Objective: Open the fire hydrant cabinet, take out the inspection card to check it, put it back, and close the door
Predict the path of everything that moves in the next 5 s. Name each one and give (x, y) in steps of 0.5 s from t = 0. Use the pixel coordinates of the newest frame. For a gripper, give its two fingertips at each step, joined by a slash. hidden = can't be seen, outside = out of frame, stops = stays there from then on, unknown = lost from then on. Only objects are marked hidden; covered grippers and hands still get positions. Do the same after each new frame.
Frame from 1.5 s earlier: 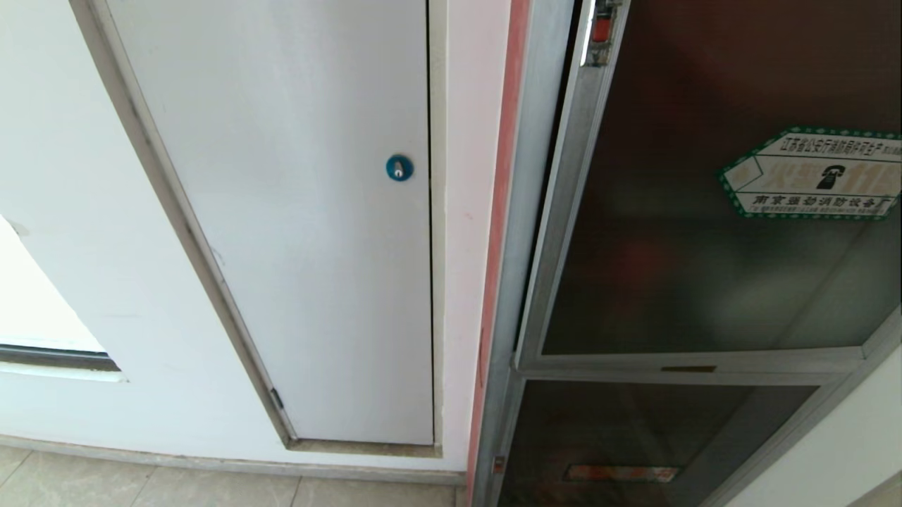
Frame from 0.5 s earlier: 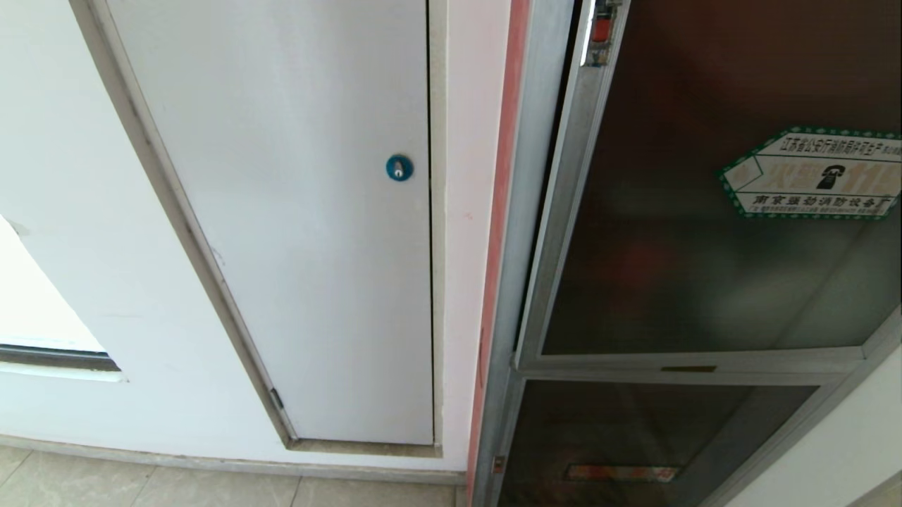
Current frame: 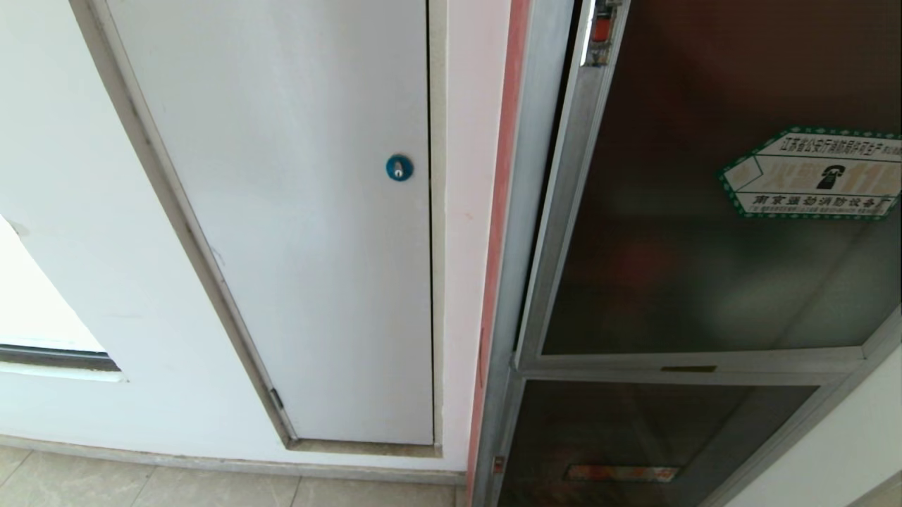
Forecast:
left gripper: outside outside (96, 500)/(92, 501) (126, 480)/(122, 480) (175, 447)/(172, 443) (225, 413)/(222, 407) (262, 382)/(259, 375) (298, 351)/(295, 344) (334, 320)/(331, 313) (404, 275)/(402, 270) (455, 243)/(454, 238)

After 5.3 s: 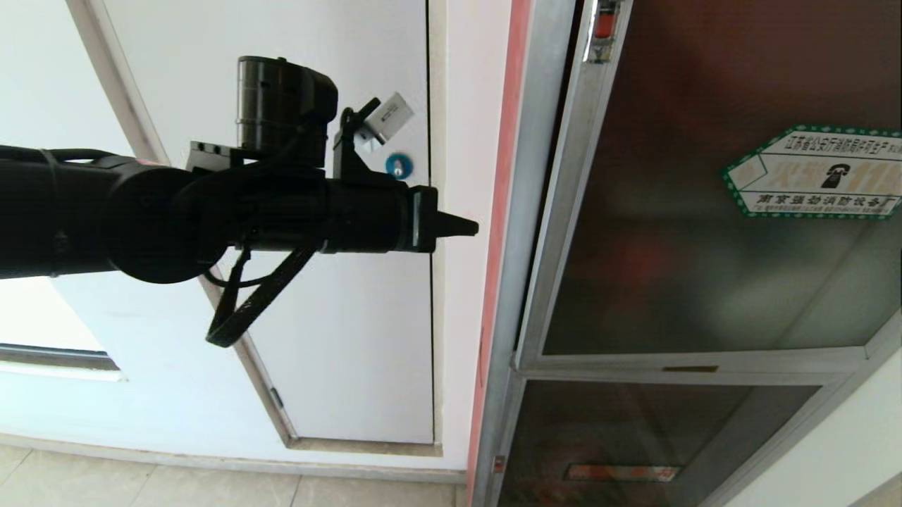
metal-framed glass cabinet door: (726, 180) (726, 180) (726, 180) (726, 180) (726, 180) (726, 180) (726, 181) (731, 186) (743, 199) (752, 209) (770, 235)
left gripper: (478, 230)/(476, 225) (502, 216)/(500, 213) (517, 207)/(516, 204) (527, 212)/(525, 209) (538, 225)/(536, 222) (544, 230)/(541, 227) (544, 231)/(542, 228) (551, 239)/(548, 236) (571, 253)/(568, 250) (589, 267)/(586, 264) (624, 297)/(621, 294)

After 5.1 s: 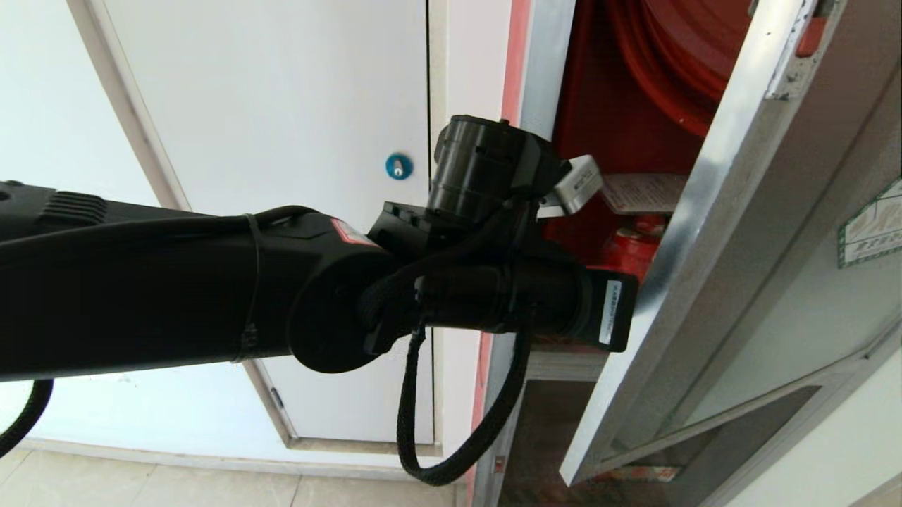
metal-framed glass cabinet door: (772, 238) (804, 307) (844, 397) (856, 418) (865, 421) (869, 421) (866, 421) (861, 421) stops
left gripper: (629, 301)/(626, 299) (679, 364)/(675, 360) (748, 427)/(744, 422) outside outside outside outside (588, 393)/(585, 389) (488, 353)/(485, 348) (352, 310)/(349, 304) (244, 301)/(241, 294)

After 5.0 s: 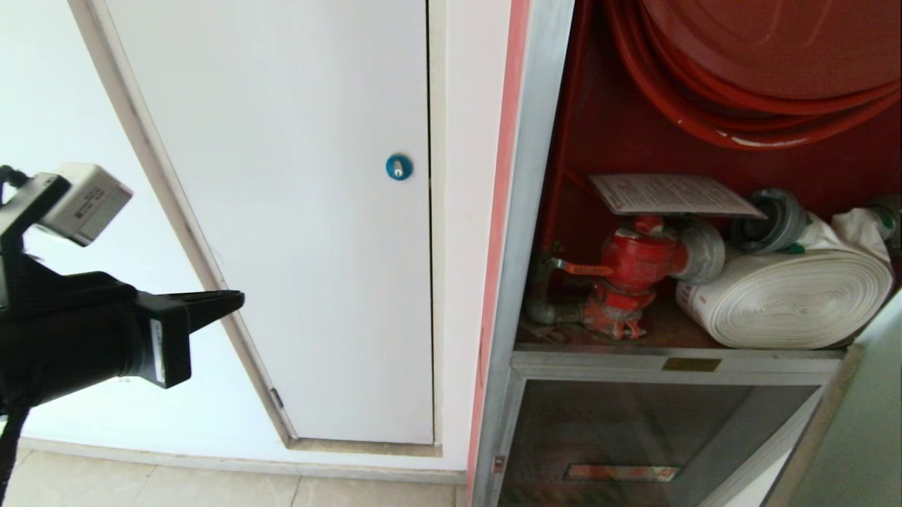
metal-framed glass cabinet door: (857, 421) (857, 421) (857, 421) (857, 421) (857, 421) (857, 421) (857, 421) (857, 421) (833, 402) (794, 329) (771, 201)
left gripper: (244, 301)/(241, 294) (55, 326)/(48, 318) outside (7, 494)/(3, 489) outside outside outside outside outside outside outside

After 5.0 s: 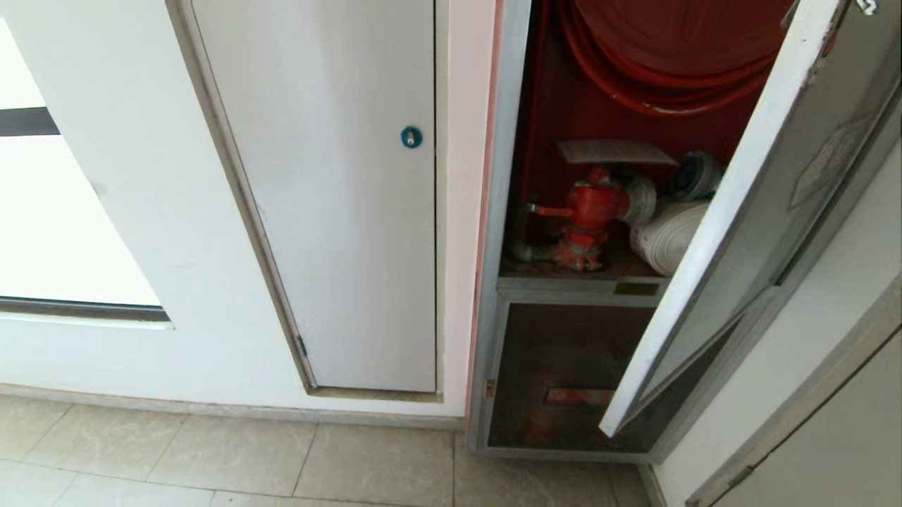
right gripper: outside outside outside outside outside outside outside (832, 357)/(836, 352) (758, 284)/(762, 278) (701, 222)/(705, 216) (676, 190)/(679, 184)

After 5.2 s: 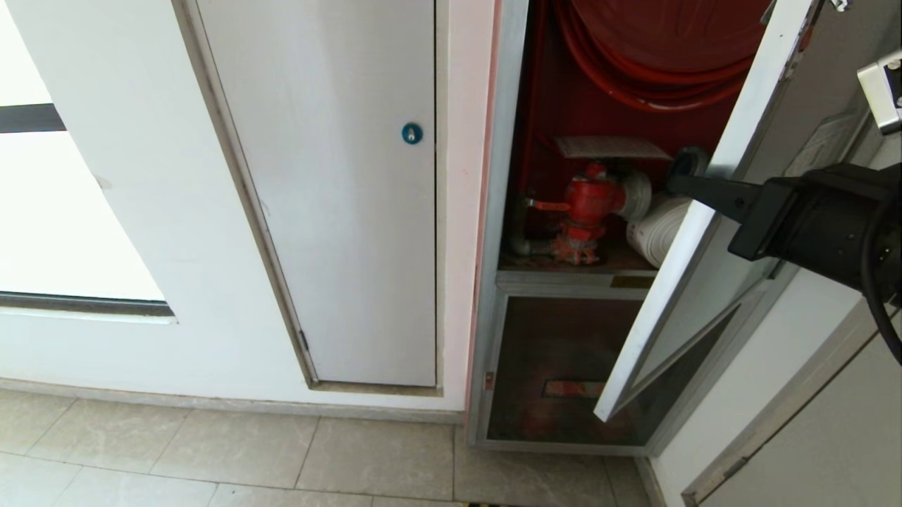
metal-framed glass cabinet door: (760, 192) (758, 191) (757, 190) (765, 195) (774, 201) (781, 211) (786, 227) (793, 249) (801, 275) (810, 302) (821, 317)
right gripper: (669, 183)/(672, 177) (669, 170)/(671, 164) (669, 158)/(672, 152) (684, 159)/(686, 154) (704, 165)/(707, 159) (731, 168)/(734, 162) (755, 170)/(759, 165) (776, 176)/(780, 170) (800, 177)/(805, 171) (827, 175)/(831, 169) (848, 192)/(853, 186)

